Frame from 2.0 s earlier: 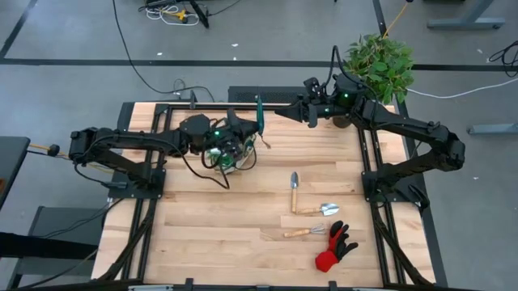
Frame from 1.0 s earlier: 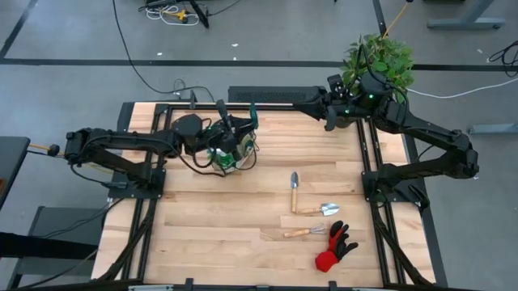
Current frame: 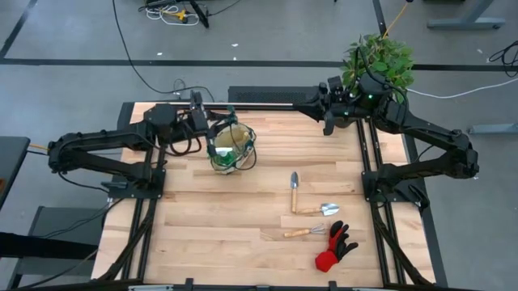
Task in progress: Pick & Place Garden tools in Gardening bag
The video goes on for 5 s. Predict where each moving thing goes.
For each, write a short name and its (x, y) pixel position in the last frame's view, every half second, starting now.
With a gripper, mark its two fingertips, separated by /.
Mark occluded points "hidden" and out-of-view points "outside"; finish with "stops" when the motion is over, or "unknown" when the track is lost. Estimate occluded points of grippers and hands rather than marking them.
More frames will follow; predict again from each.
green-handled pruning shears: (233, 123) (231, 122) (229, 122) (227, 125) (226, 128) (225, 129) (225, 130) (225, 130) (225, 131) (229, 131) (230, 131)
robot's left gripper: (235, 117)/(236, 121) (232, 117)/(232, 121) (230, 116)/(231, 119) (231, 125)/(232, 128) (229, 123)/(230, 126) (228, 128)/(229, 131) (228, 129)/(229, 131) (228, 129)/(229, 131) (227, 127)/(229, 131) (226, 125)/(229, 132) (230, 127)/(233, 134)
robot's right gripper: (293, 106)/(293, 106) (305, 106)/(305, 106) (311, 116)/(311, 116) (306, 121)/(306, 121) (298, 124)/(298, 124) stops

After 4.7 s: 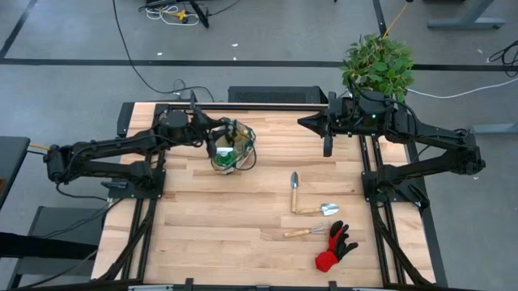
robot's left gripper: (227, 124)/(230, 130) (233, 134)/(234, 141) (237, 149)/(237, 157) (237, 146)/(238, 153) (237, 138)/(237, 144) (236, 135)/(237, 142) (236, 136)/(237, 142) (236, 135)/(237, 141) (236, 135)/(237, 141) (236, 143)/(236, 146) (228, 145)/(228, 145)
robot's right gripper: (298, 122)/(298, 122) (298, 123)/(298, 123) (298, 124)/(298, 124) (300, 124)/(300, 124) (309, 123)/(309, 123) (316, 129)/(316, 129) (317, 142)/(317, 142) (315, 161)/(315, 161) (316, 182)/(316, 182) (315, 191)/(315, 191) (313, 192)/(313, 192)

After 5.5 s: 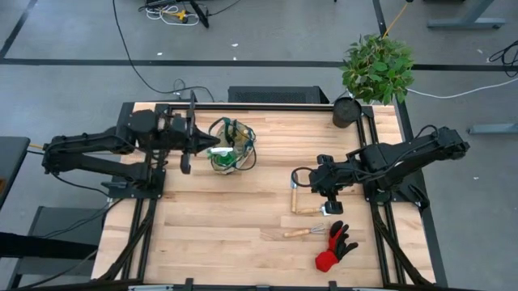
robot's left gripper: (220, 141)/(220, 141) (208, 135)/(208, 136) (203, 135)/(203, 135) (202, 135)/(202, 135) (198, 134)/(198, 134) (197, 133)/(197, 134) (197, 131)/(197, 131) stops
robot's right gripper: (313, 193)/(312, 191) (314, 194)/(314, 192) (312, 203)/(311, 194) (311, 212)/(310, 196) (312, 218)/(311, 204) (312, 218)/(311, 205) (312, 216)/(310, 204) (311, 214)/(310, 206) (311, 214)/(310, 209) (311, 215)/(310, 211) (304, 214)/(304, 211)

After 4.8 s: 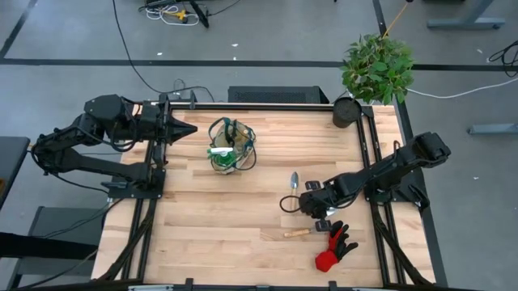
wide trowel with wooden handle: (317, 209) (309, 204) (297, 191) (282, 169) (270, 153) (266, 142) (263, 135) stops
robot's left gripper: (197, 129)/(197, 129) (197, 129)/(197, 129) (197, 129)/(197, 129) (198, 129)/(198, 129) (199, 129)/(199, 129) (211, 128)/(211, 128) (230, 127)/(230, 127) (239, 125)/(239, 128) (244, 121)/(244, 130) (248, 116)/(249, 132) (249, 113)/(250, 131)
robot's right gripper: (308, 215)/(307, 212) (296, 208)/(295, 205) (283, 195)/(283, 191) (270, 166)/(271, 162) (266, 152)/(267, 148) (261, 140)/(262, 136) (259, 133)/(260, 129) stops

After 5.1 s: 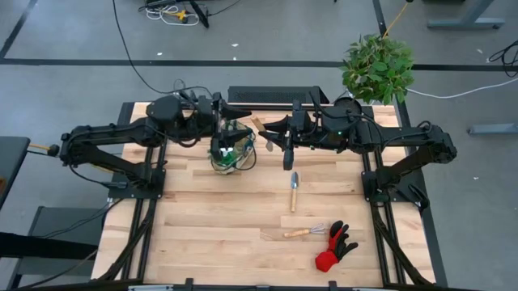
wide trowel with wooden handle: (263, 134) (262, 133) (262, 133) (262, 133) (262, 134) (262, 134) (258, 134) (242, 132) (237, 135) (230, 134) (228, 134)
robot's left gripper: (251, 113)/(252, 131) (261, 115)/(262, 133) (266, 117)/(266, 134) (266, 118)/(266, 133) (265, 120)/(265, 129) (265, 122)/(265, 127) (261, 120)/(261, 125) (243, 117)/(244, 122) (239, 119)/(240, 123) (231, 119)/(232, 122) (228, 118)/(230, 122)
robot's right gripper: (259, 132)/(260, 128) (259, 131)/(260, 127) (259, 131)/(260, 127) (259, 131)/(260, 127) (259, 132)/(260, 127) (259, 132)/(260, 127) (259, 134)/(261, 125) (264, 131)/(268, 118) stops

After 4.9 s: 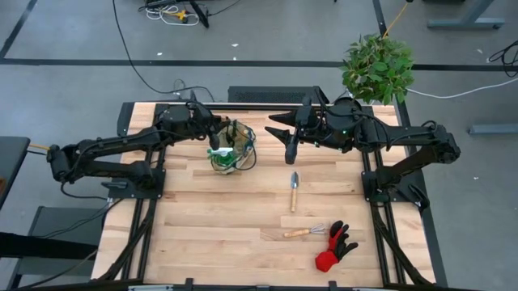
robot's left gripper: (228, 118)/(230, 122) (227, 119)/(230, 124) (232, 119)/(236, 128) (238, 125)/(240, 134) (240, 130)/(241, 139) stops
robot's right gripper: (265, 127)/(269, 117) (265, 126)/(269, 116) (267, 131)/(271, 122) (274, 143)/(277, 133) (285, 158)/(286, 148) (296, 181)/(292, 167) (302, 187)/(294, 175) (301, 191)/(291, 182) (301, 195)/(290, 188) (300, 198)/(289, 193) (302, 198)/(292, 193)

